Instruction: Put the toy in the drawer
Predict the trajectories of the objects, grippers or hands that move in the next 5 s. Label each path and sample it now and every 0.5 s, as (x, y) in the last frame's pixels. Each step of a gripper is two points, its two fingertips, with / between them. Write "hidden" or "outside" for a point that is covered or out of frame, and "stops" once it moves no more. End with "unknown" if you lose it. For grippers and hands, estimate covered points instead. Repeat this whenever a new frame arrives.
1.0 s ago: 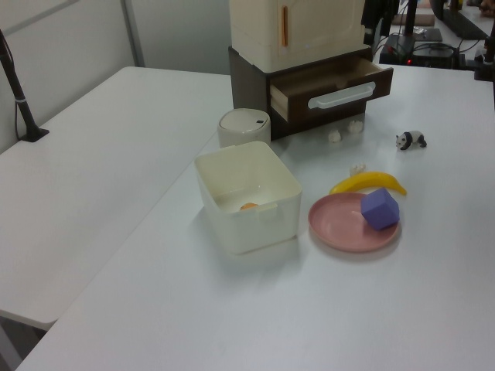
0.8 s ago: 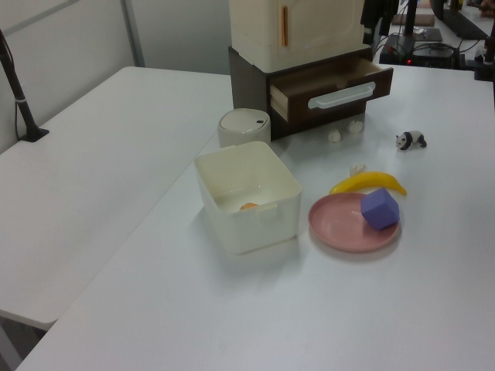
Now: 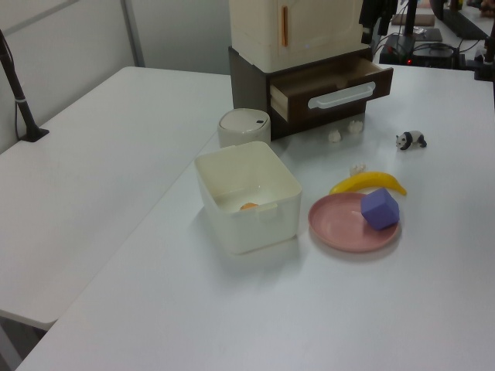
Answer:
black robot gripper: (366, 43)/(382, 34) (364, 42)/(381, 35) (364, 29)/(381, 22) (364, 28)/(381, 21) (366, 30)/(384, 23) (373, 39)/(389, 31) (405, 71)/(406, 61) (426, 79)/(423, 68) (435, 95)/(430, 84) (426, 120)/(422, 107) (418, 139)/(414, 127)

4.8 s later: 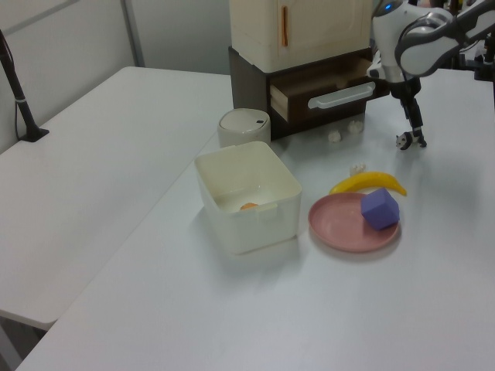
toy panda: (411, 140) (411, 140) (410, 139) (396, 110) (377, 68) (354, 35) (348, 43) (372, 72) stops
black robot gripper: (418, 138)/(415, 125) (418, 142)/(414, 133) (414, 141)/(411, 134) (400, 112)/(399, 106) (379, 68)/(382, 64) (354, 33)/(362, 37) (346, 35)/(359, 42) (348, 30)/(373, 33) (368, 21)/(394, 21) (396, 29)/(419, 20) (388, 37)/(406, 27)

